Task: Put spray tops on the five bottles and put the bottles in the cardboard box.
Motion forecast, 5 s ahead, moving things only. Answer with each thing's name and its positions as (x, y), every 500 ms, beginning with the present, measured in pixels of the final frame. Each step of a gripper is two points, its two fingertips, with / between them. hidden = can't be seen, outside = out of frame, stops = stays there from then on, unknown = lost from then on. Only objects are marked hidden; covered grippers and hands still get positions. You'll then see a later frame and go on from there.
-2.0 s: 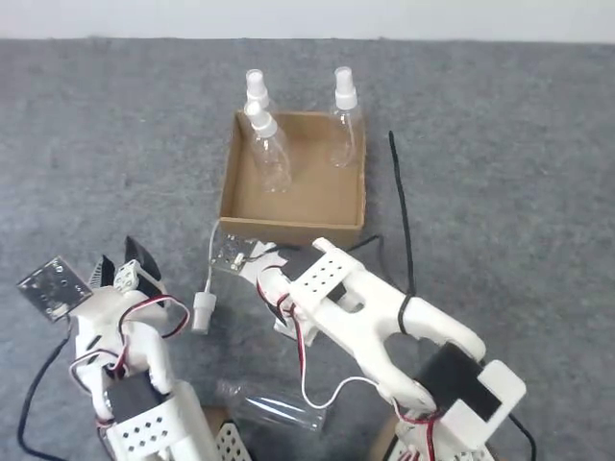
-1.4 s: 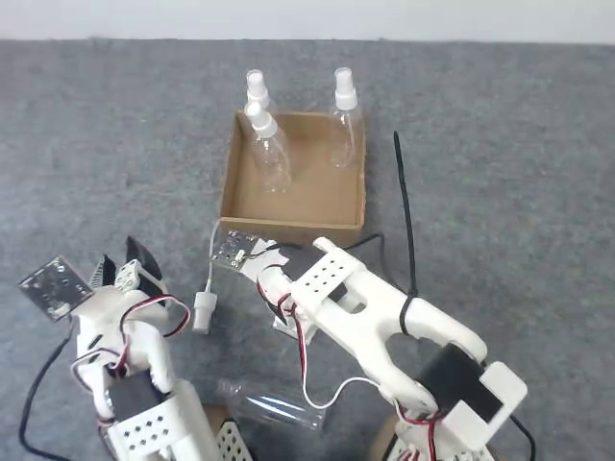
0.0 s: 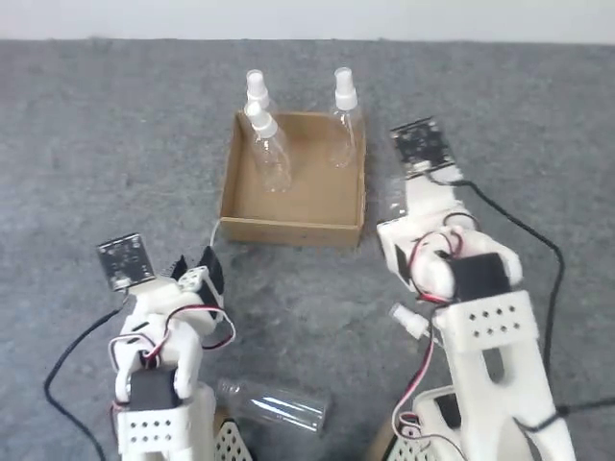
clear plastic bottle: (406, 205) (456, 200) (500, 197) (517, 200) stops
white spray top with tube: (419, 328) (419, 328) (419, 328) (419, 328) (419, 328) hidden (414, 332) (410, 329) (391, 315) (372, 300) (357, 289)
left gripper: (183, 255)/(209, 246) (238, 260)/(255, 257) (294, 267)/(304, 270) (354, 291)/(376, 291) (407, 324)/(432, 326) (402, 325)/(429, 324) (406, 319)/(423, 318) (402, 314)/(419, 314) (382, 296)/(400, 295) (362, 277)/(381, 276) (347, 263)/(366, 261)
right gripper: (387, 229)/(430, 215) (430, 208)/(478, 205) (468, 192)/(521, 197) (487, 192)/(539, 200) stops

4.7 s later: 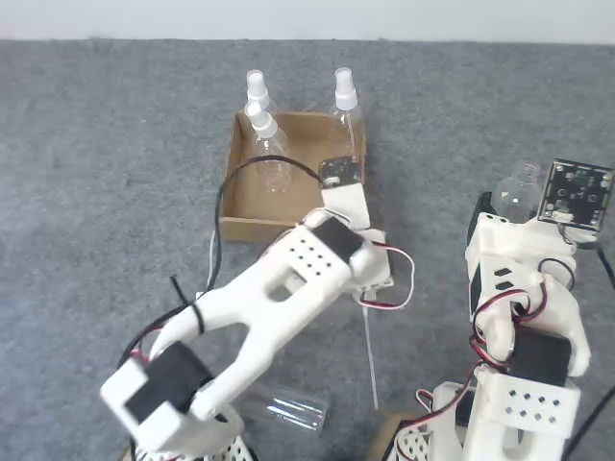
clear plastic bottle: (516, 200) (508, 200) (480, 199) (455, 200) (433, 205) (409, 215) (369, 244) (344, 256) (335, 260) (329, 262) (329, 262)
white spray top with tube: (364, 294) (348, 282) (316, 255) (290, 231) (275, 221) (235, 208) (190, 206) (169, 205) (167, 203) (170, 203) (195, 202)
left gripper: (355, 270)/(373, 269) (337, 255)/(357, 251) (305, 226)/(325, 215) (280, 204)/(297, 195) (260, 193)/(276, 183) (210, 179)/(226, 168) (160, 181)/(171, 172) (137, 181)/(145, 172) (135, 181)/(143, 171) (138, 181)/(147, 170) (163, 178)/(174, 167)
right gripper: (485, 192)/(537, 200) (478, 193)/(530, 199) (450, 193)/(503, 196) (426, 197)/(478, 195) (406, 204)/(457, 196) (381, 219)/(431, 205) (343, 254)/(381, 221) (321, 267)/(357, 230) (313, 272)/(347, 235) (307, 277)/(338, 238) (307, 277)/(338, 238)

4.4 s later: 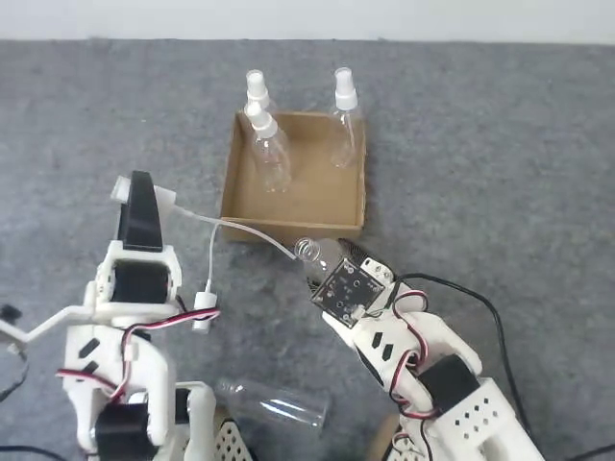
white spray top with tube: (165, 203) (190, 202) (214, 202) (265, 218) (293, 230) (293, 239) (299, 241) (295, 246) stops
left gripper: (134, 181)/(141, 171) (158, 179)/(168, 168) (183, 176)/(195, 164) (239, 194)/(261, 185) (279, 210)/(306, 206) (283, 210)/(321, 211) (284, 229)/(320, 229) (271, 211)/(308, 213) (222, 200)/(258, 195) (211, 203)/(248, 194) (253, 222)/(289, 217)

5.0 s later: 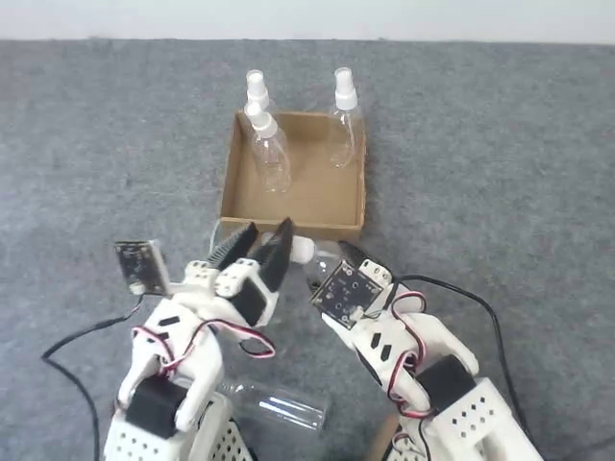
clear plastic bottle: (327, 264) (322, 264) (319, 264) (317, 264) (315, 263) (313, 265) (310, 268) (319, 264) (319, 264) (319, 263) (321, 253)
white spray top with tube: (295, 250) (289, 250) (286, 251) (288, 254) (290, 256) (296, 265) (306, 279) (312, 274) (312, 274) (313, 272) (316, 262)
left gripper: (253, 222)/(289, 217) (207, 210)/(241, 198) (190, 207)/(222, 192) (216, 217)/(248, 205) (241, 226)/(274, 218) (249, 230)/(282, 223) (244, 230)/(279, 224) (165, 223)/(198, 207) (127, 254)/(160, 236) (125, 262)/(158, 248) (142, 265)/(175, 254)
right gripper: (306, 277)/(337, 240) (301, 278)/(332, 240) (297, 278)/(328, 239) (291, 275)/(322, 237) (286, 273)/(317, 234) (284, 272)/(314, 236) (285, 272)/(313, 239) (294, 269)/(322, 236) (293, 269)/(322, 236) (293, 268)/(322, 236) (294, 259)/(324, 226)

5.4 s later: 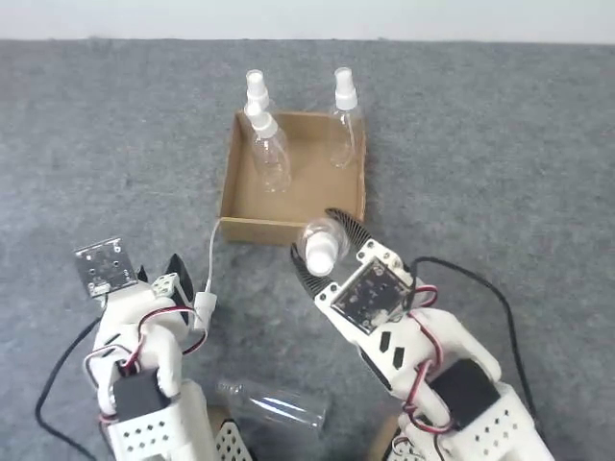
clear plastic bottle: (324, 240) (289, 207) (257, 176) (249, 181) (251, 187) (255, 189) (259, 188) (263, 189) stops
white spray top with tube: (321, 252) (279, 196) (249, 157) (239, 159) (242, 162) (245, 163) (252, 163) (255, 165) stops
right gripper: (293, 244)/(326, 209) (263, 211)/(299, 181) (234, 179)/(271, 156) (228, 184)/(266, 162) (231, 191)/(269, 170) (234, 195)/(272, 173) (238, 195)/(278, 174) (240, 196)/(281, 176) stops

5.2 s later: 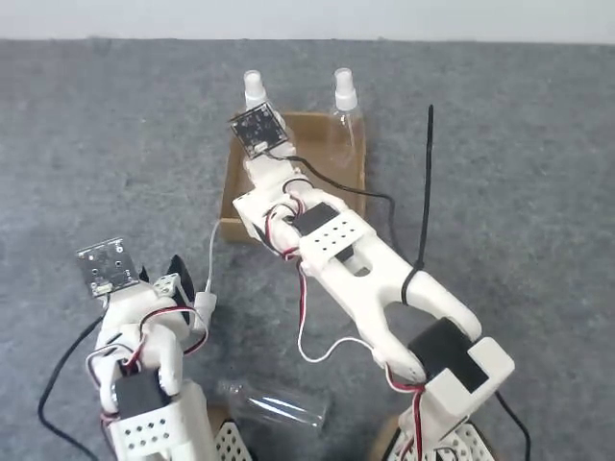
white spray top with tube: (255, 167) hidden hidden hidden hidden hidden hidden (265, 174) stops
left gripper: (143, 265)/(177, 255) (143, 265)/(177, 255) (143, 265)/(177, 255) (143, 265)/(177, 255) (143, 265)/(177, 255) (143, 265)/(177, 254) (143, 265)/(176, 254) (143, 265)/(176, 254) (130, 263)/(163, 250) (102, 265)/(133, 247) (69, 270)/(98, 246)
right gripper: (242, 199)/(284, 179) (237, 208)/(290, 180) (245, 206)/(299, 179) (256, 228)/(309, 199) (267, 250)/(319, 219) (275, 280)/(324, 246) (272, 338)/(308, 298) (268, 396)/(292, 350) (263, 422)/(283, 375) (264, 424)/(283, 379) (266, 425)/(284, 383)

